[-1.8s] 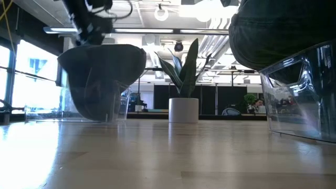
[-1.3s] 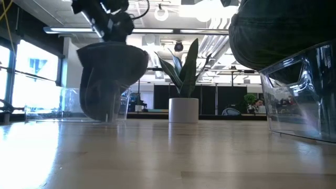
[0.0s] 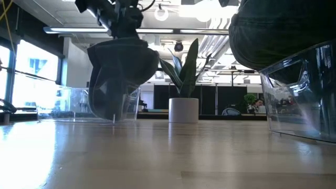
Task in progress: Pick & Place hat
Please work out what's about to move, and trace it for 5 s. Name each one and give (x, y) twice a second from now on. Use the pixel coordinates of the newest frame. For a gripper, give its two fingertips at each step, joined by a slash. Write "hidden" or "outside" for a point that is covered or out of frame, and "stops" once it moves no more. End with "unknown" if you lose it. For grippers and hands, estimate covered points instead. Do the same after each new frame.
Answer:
dark baseball cap: (117, 69) (122, 67) (124, 67) stops
dark baseball cap: (123, 77) (130, 75) (131, 75) (131, 75) (131, 75) (131, 75) (132, 74) (133, 74) (133, 74) (133, 74) (130, 74)
clear plastic bin: (88, 103) (98, 103) (98, 103) (98, 103) (98, 103) (98, 103) (99, 103) (100, 102) (100, 102) (100, 102) (95, 102)
robot's left gripper: (143, 50)/(143, 50) (139, 44)/(139, 44) (145, 70)/(145, 70) (141, 66)/(141, 66) (151, 64)/(151, 64) (144, 62)/(144, 62) (146, 45)/(146, 45) (131, 46)/(131, 46) (88, 73)/(90, 72) (69, 82)/(81, 83) (74, 90)/(76, 90)

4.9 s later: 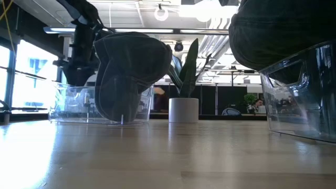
dark baseball cap: (127, 66) (114, 68) (100, 69) (101, 69) (102, 69) (104, 70) (106, 71) (105, 75) (103, 72) (99, 73) (95, 72)
dark baseball cap: (133, 74) (118, 76) (103, 75) (104, 75) (105, 75) (106, 77) (110, 77) (109, 81) (106, 77) (104, 79) (102, 79)
clear plastic bin: (100, 102) (78, 101) (64, 99) (64, 99) (64, 99) (68, 102) (75, 104) (64, 102) stops
robot's left gripper: (74, 90)/(79, 91) (53, 84)/(53, 84) (40, 73)/(44, 75) (52, 68)/(59, 68) (54, 64)/(50, 60) (54, 86)/(45, 84) (62, 89)/(60, 88) (60, 88)/(60, 88) (51, 87)/(51, 87) (51, 87)/(51, 87) (46, 86)/(47, 86)

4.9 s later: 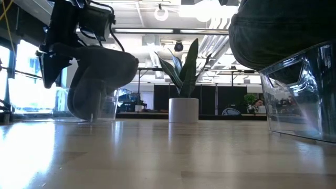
dark baseball cap: (96, 73) (91, 68) (92, 50) (95, 56) (95, 55) (95, 60) (92, 62) stops
robot's left gripper: (47, 86)/(48, 86) (41, 80)/(45, 80) (57, 52)/(63, 48) (65, 67)/(66, 68) (60, 56)/(60, 52) (58, 71)/(55, 66) (56, 71)/(49, 65) (46, 60)/(45, 59) (98, 47)/(98, 47) (104, 69)/(104, 69) (96, 59)/(96, 59)

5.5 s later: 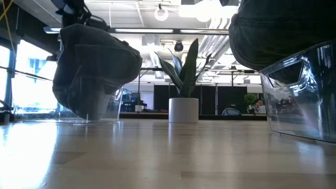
robot's left gripper: (72, 84)/(72, 84) (57, 91)/(58, 92) (44, 92)/(45, 93) (50, 81)/(51, 81) (98, 49)/(99, 49) (120, 37)/(120, 37) (120, 37)/(120, 37) (119, 37)/(120, 37) (119, 38)/(120, 37) (118, 34)/(118, 33) (104, 40)/(104, 40)
robot's right gripper: outside outside outside outside outside outside outside (261, 22)/(261, 22) (268, 41)/(268, 41) (273, 53)/(273, 53) (273, 52)/(272, 53)

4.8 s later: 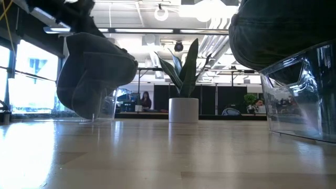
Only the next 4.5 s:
robot's left gripper: (108, 39)/(108, 39) (99, 21)/(99, 21) (98, 13)/(98, 13) (92, 16)/(92, 16) (87, 40)/(87, 40) (84, 47)/(84, 47) stops

